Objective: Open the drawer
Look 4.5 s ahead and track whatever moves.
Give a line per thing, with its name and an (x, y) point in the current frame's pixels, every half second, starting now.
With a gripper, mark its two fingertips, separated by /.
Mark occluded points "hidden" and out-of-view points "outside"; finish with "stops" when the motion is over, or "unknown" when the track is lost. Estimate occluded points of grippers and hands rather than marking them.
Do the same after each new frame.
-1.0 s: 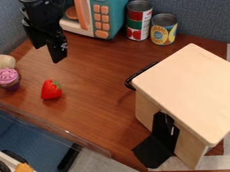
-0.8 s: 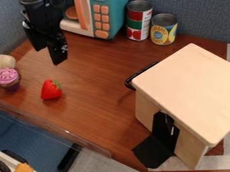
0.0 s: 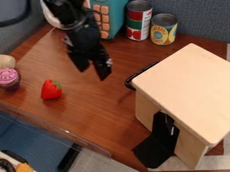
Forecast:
wooden drawer with red front and black handle: (181, 101) (181, 101) (181, 101) (181, 101) (181, 101) (166, 89) (158, 83) (151, 77) (149, 76) (149, 76)
black robot gripper: (82, 72)/(102, 80) (109, 69)/(128, 80) (130, 67)/(148, 76) (132, 77)/(147, 84) (134, 79)/(143, 83) (124, 68)/(132, 72) (117, 62)/(125, 67) (111, 57)/(119, 62) (107, 54)/(118, 59) (102, 52)/(118, 57)

